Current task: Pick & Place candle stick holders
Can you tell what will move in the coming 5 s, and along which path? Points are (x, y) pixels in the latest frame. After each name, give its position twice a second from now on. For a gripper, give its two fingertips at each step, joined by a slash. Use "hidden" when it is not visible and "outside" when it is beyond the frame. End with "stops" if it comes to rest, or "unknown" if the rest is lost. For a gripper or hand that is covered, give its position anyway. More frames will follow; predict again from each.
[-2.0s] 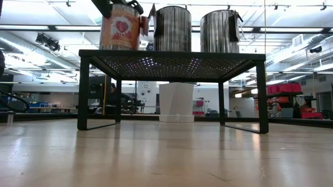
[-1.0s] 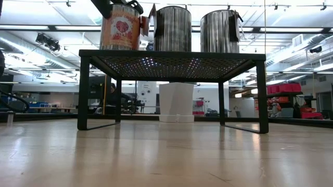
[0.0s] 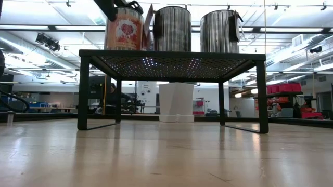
robot's left gripper: (134, 35)/(115, 19) (134, 35)/(115, 19) (129, 36)/(108, 18) (137, 18)/outside (141, 7)/outside outside outside outside outside outside outside

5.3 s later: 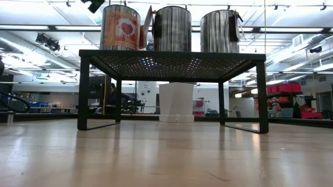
robot's left gripper: outside (92, 18)/(92, 18) (87, 35)/(87, 34) (77, 47)/(77, 46) (77, 47)/(77, 47) (79, 42)/(79, 42) (81, 38)/(81, 38) (82, 38)/(82, 37) (81, 41)/(81, 41) (81, 40)/(81, 39) (81, 38)/(81, 38)

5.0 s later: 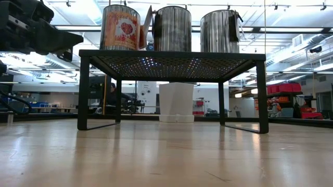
robot's right gripper: outside outside outside outside outside outside outside outside outside (265, 13)/(264, 13) (260, 34)/(259, 35)

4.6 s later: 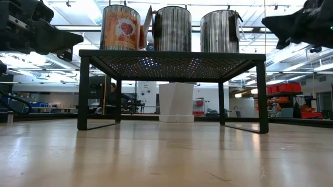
robot's right gripper: (262, 19)/(262, 20) (260, 38)/(259, 39) (264, 45)/(263, 46) (267, 43)/(266, 44) stops

